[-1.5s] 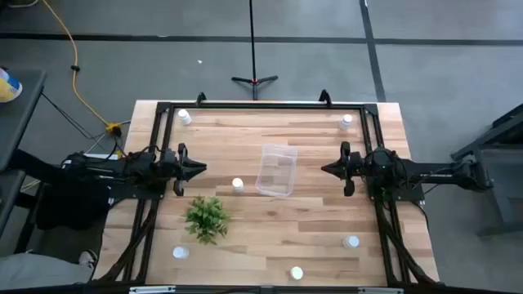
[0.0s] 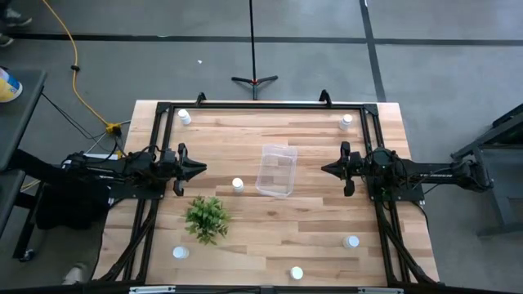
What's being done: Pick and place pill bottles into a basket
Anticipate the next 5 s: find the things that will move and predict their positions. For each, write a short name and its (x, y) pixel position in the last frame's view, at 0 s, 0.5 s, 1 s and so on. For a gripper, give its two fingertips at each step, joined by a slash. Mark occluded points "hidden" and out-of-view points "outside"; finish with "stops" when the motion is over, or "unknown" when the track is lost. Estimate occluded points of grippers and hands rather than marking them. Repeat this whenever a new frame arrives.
robot's left gripper: (206, 165)/(206, 169) (206, 165)/(206, 169) (206, 165)/(206, 169) (206, 165)/(206, 169) (206, 165)/(206, 169) (206, 164)/(206, 168) (205, 160)/(205, 163) (200, 145)/(200, 147) (192, 131)/(193, 136) (187, 115)/(188, 123) (185, 112)/(189, 121)
robot's right gripper: (321, 168)/(321, 168) (321, 168)/(321, 168) (321, 168)/(321, 168) (321, 168)/(321, 168) (321, 168)/(321, 168) (321, 168)/(321, 168) (323, 153)/(323, 153) (324, 150)/(324, 149) (329, 136)/(331, 130) (323, 121)/(330, 115) (315, 113)/(323, 109)

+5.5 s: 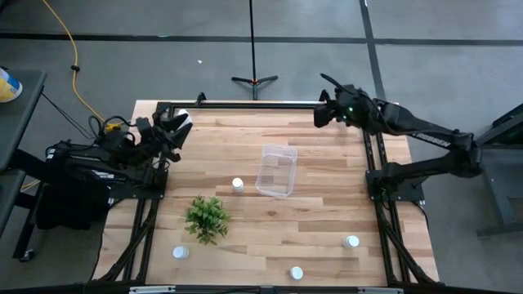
robot's right gripper: (317, 105)/(327, 102) (324, 105)/(334, 104) (337, 107)/(348, 106) (340, 110)/(353, 108) (342, 113)/(357, 110) (341, 117)/(355, 114) (338, 121)/(352, 118) stops

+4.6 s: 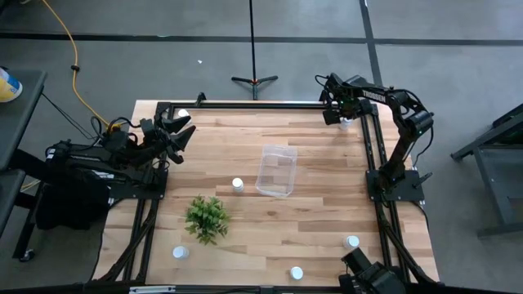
white pill bottle: (346, 122) (346, 122) (347, 122) (344, 123) (335, 124) (330, 125) hidden hidden hidden (264, 118) hidden
robot's right gripper: (340, 123)/(352, 119) (342, 122)/(351, 120) (343, 123)/(350, 120) (338, 126)/(345, 124) (329, 128)/(336, 126) (321, 130)/(328, 128) (304, 131)/(310, 128) (282, 129)/(287, 126) (271, 125)/(275, 122) (262, 121)/(265, 117) (267, 131)/(271, 127)

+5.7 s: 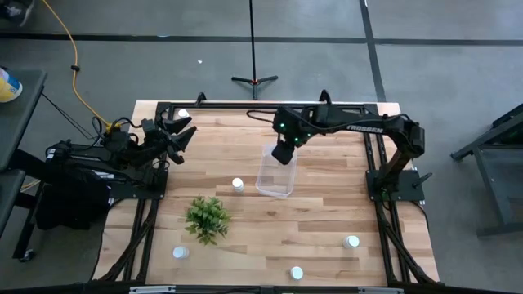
robot's left gripper: (191, 117)/(196, 127) (192, 118)/(197, 128) (192, 118)/(197, 128) (192, 118)/(197, 128) (192, 118)/(197, 128) (192, 118)/(197, 128) (192, 118)/(197, 128) (192, 118)/(197, 128) (201, 132)/(205, 144) (196, 150)/(198, 158) (205, 166)/(205, 167)
robot's right gripper: (280, 148)/(284, 143) (285, 154)/(289, 148) (286, 159)/(289, 152) (286, 161)/(289, 154) (286, 164)/(289, 156) (288, 164)/(292, 155) (283, 158)/(287, 149) (288, 155)/(289, 145) (298, 149)/(300, 138) (312, 156)/(315, 145) (321, 162)/(324, 150)

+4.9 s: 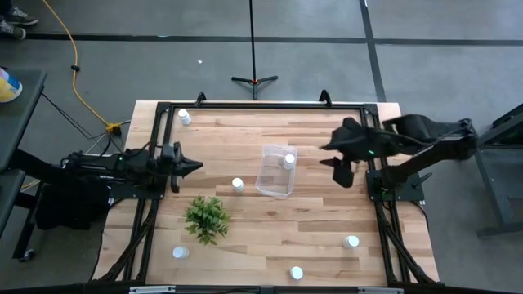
robot's right gripper: (321, 162)/(323, 150) (320, 187)/(323, 175) (322, 219)/(322, 208) (340, 233)/(339, 219) (354, 251)/(353, 234) (353, 249)/(352, 232) (352, 250)/(351, 233) (355, 253)/(355, 236) (352, 251)/(352, 234) stops

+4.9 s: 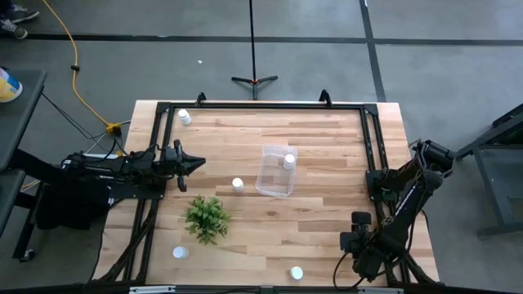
white pill bottle: hidden hidden hidden hidden (319, 225) (292, 199) (269, 176) (263, 163) (262, 146) (266, 132) (266, 132)
robot's right gripper: (352, 248)/(351, 237) (354, 248)/(354, 239) (353, 248)/(354, 239) (343, 240)/(345, 232) (320, 227)/(324, 220) (292, 203)/(296, 197) (271, 178)/(276, 172) (266, 167)/(270, 161) (265, 148)/(269, 141) (269, 133)/(273, 126) (268, 134)/(272, 128)

